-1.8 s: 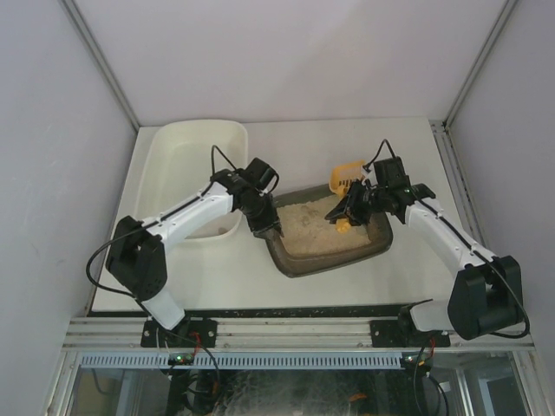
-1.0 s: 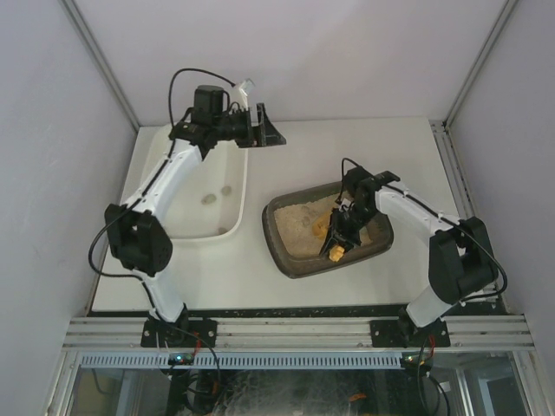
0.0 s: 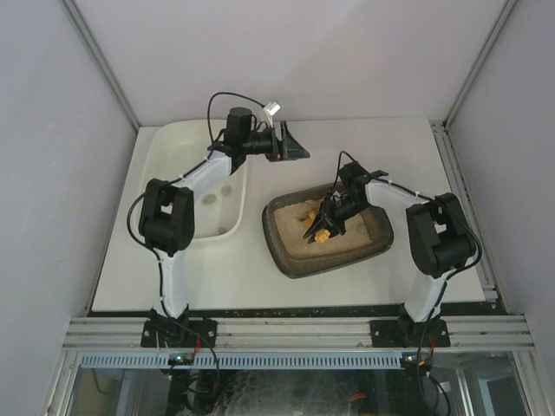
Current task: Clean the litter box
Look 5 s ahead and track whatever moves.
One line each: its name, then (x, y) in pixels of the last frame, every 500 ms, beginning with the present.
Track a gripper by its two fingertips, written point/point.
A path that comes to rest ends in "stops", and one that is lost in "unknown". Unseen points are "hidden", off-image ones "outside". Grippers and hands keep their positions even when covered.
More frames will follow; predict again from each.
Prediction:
robot's left gripper: (298, 158)/(310, 155) (301, 170)/(312, 167) (300, 174)/(311, 171) (301, 177)/(312, 174) (300, 183)/(311, 181) (298, 184)/(310, 183) (298, 183)/(310, 182) (299, 186)/(311, 185) (300, 186)/(312, 186) (300, 187)/(312, 187) (293, 190)/(307, 191)
robot's right gripper: (305, 239)/(307, 241) (307, 248)/(309, 250) (305, 246)/(307, 248) (305, 246)/(306, 248) (307, 250)/(309, 252) (308, 252)/(309, 254) (308, 249)/(310, 251) (308, 249)/(310, 251) (311, 253)/(313, 255) (314, 255)/(315, 257) (319, 267)/(321, 268)

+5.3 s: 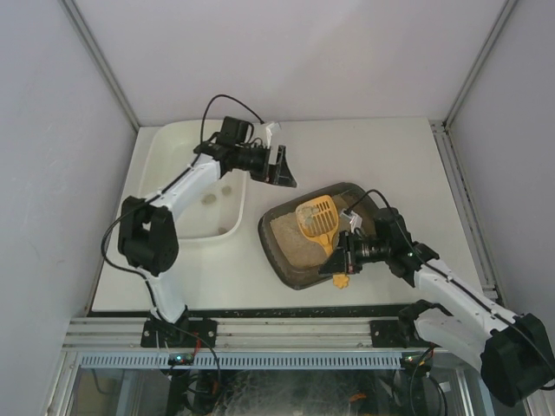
orange slotted litter scoop: (322, 230) (318, 227) (318, 224) (323, 227) (320, 231) (315, 226) (275, 186) (225, 198) (212, 206) (207, 204) (250, 158)
brownish litter clump: (306, 213) (303, 215) (306, 217) (311, 221) (307, 225) (304, 221) (266, 183) (219, 198) hidden hidden (212, 228)
robot's left gripper: (278, 180)/(295, 184) (235, 169)/(257, 178) (222, 184)/(244, 189) (216, 183)/(236, 188) (214, 187)/(235, 193) (211, 187)/(233, 193) (169, 178)/(188, 172) (138, 195)/(155, 179) (138, 202)/(155, 186) (138, 206)/(156, 191) (147, 161)/(171, 158)
robot's right gripper: (317, 273)/(318, 273) (313, 265)/(314, 265) (310, 265)/(311, 264) (309, 265)/(309, 265) (311, 269)/(311, 270) (308, 268)/(309, 269) (279, 223)/(280, 223) (233, 234)/(235, 233) (244, 235)/(246, 232) (247, 226)/(248, 223) (268, 193)/(272, 191)

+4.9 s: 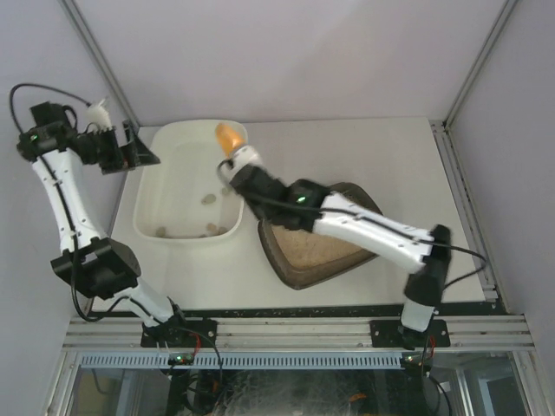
orange slotted litter scoop: (236, 153) (342, 187) (380, 215) (371, 219) (337, 206) (321, 230) (308, 242) (294, 239) (297, 240) (303, 240) (308, 240)
dark litter box with sand: (324, 236) (324, 236) (324, 236) (320, 236) (314, 245) (306, 249) (303, 247) (301, 247) (300, 246) (307, 245) (313, 244)
gray-green litter clump: hidden hidden (340, 211) (335, 210) (313, 215) (296, 219) (288, 217) (285, 215) (285, 216) hidden hidden
robot's left gripper: (137, 166)/(160, 161) (251, 157)/(272, 166) (308, 192)/(322, 209) (302, 199)/(308, 205) (280, 219)/(289, 222) (265, 230)/(275, 231) (260, 232)/(270, 232) (259, 232)/(269, 232) (258, 232)/(268, 231) (267, 236)/(276, 234) (269, 238)/(279, 236)
robot's right gripper: (260, 198)/(263, 196) (336, 232)/(339, 232) (360, 253)/(363, 254) (356, 255)/(359, 257) (336, 242)/(340, 242) (335, 265)/(338, 264) (298, 272)/(302, 273) (278, 266)/(281, 268) (283, 272)/(285, 274) (300, 278)/(303, 278) (319, 281)/(323, 279)

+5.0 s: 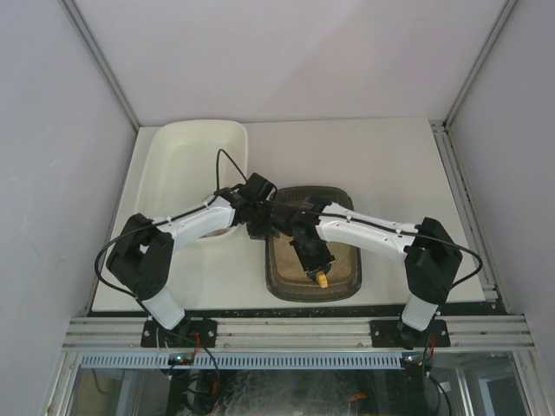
orange slotted litter scoop: (308, 240) (306, 236) (303, 231) (307, 232) (306, 232) (306, 231) (303, 229) (302, 229) (302, 230) (301, 229) (298, 224)
robot's left gripper: (269, 238)/(279, 236) (269, 238)/(278, 236) (267, 237)/(282, 234) (260, 221)/(286, 213) (212, 183)/(231, 164) (201, 182)/(219, 162) (203, 190)/(221, 171) (206, 190)/(223, 171) stops
robot's right gripper: (318, 281)/(322, 279) (328, 269)/(331, 267) (319, 264)/(322, 262) (322, 267)/(325, 265) (320, 266)/(324, 264) (322, 262)/(326, 260) (320, 259)/(323, 257) (317, 259)/(320, 257) (320, 261)/(323, 259) (310, 264)/(313, 262) (305, 264)/(308, 263)

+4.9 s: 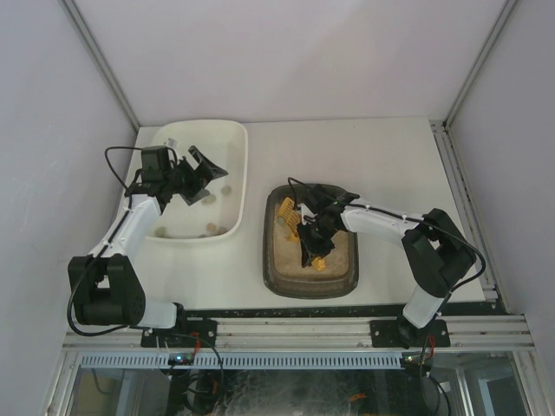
orange slotted litter scoop: (297, 224) (305, 224) (313, 215) (312, 215) (309, 213) (313, 212) (318, 214) (329, 210) (317, 208) (288, 197) (227, 182)
gray-green litter clump: (281, 221) (291, 219) (301, 206) (298, 205) (295, 203) (297, 199) (306, 211) (317, 207) (306, 206) (278, 196) (229, 176)
robot's left gripper: (209, 191)/(226, 173) (211, 192)/(227, 174) (210, 191)/(227, 173) (205, 189)/(225, 177) (186, 184)/(213, 182) (166, 182)/(198, 182) (165, 185)/(197, 186) (169, 189)/(199, 190) (164, 191)/(195, 190) (139, 183)/(168, 175) (104, 179)/(129, 162)
robot's right gripper: (305, 264)/(308, 263) (313, 262)/(315, 261) (315, 254)/(317, 254) (310, 255)/(312, 255) (302, 248)/(303, 248) (306, 255)/(306, 254) (308, 256)/(308, 256) (316, 248)/(317, 249) (315, 254)/(316, 255) (280, 226)/(282, 227) (226, 225)/(229, 224)

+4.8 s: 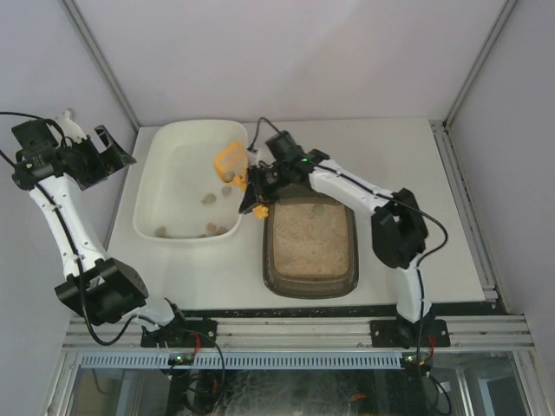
orange slotted litter scoop: (237, 172) (206, 200) (224, 186) (260, 194) (313, 224) (335, 239) (327, 236) (324, 234) (323, 239) (323, 242) (315, 236)
dark litter box with sand: (310, 242) (310, 242) (310, 242) (310, 242) (310, 242) (311, 242) (311, 244) (311, 250) (317, 253) (321, 253) (317, 250)
brownish litter clump: (212, 228) (212, 228) (212, 228) hidden hidden hidden hidden (204, 230) (199, 231) hidden hidden
robot's left gripper: (108, 175)/(134, 160) (101, 181)/(126, 164) (105, 183)/(130, 167) (215, 129)/(236, 141) (291, 182)/(301, 202) (278, 191)/(289, 211) (271, 205)/(284, 217) (248, 235)/(267, 236) (259, 236)/(280, 238) (256, 236)/(277, 237) (253, 233)/(274, 233)
robot's right gripper: (240, 213)/(243, 213) (230, 233)/(233, 230) (245, 205)/(247, 202) (333, 201)/(337, 200) (334, 273)/(337, 274) (325, 277)/(328, 278) (322, 275)/(325, 276) (322, 265)/(325, 266) (320, 277)/(324, 277) (318, 277)/(322, 278) (299, 265)/(301, 267)

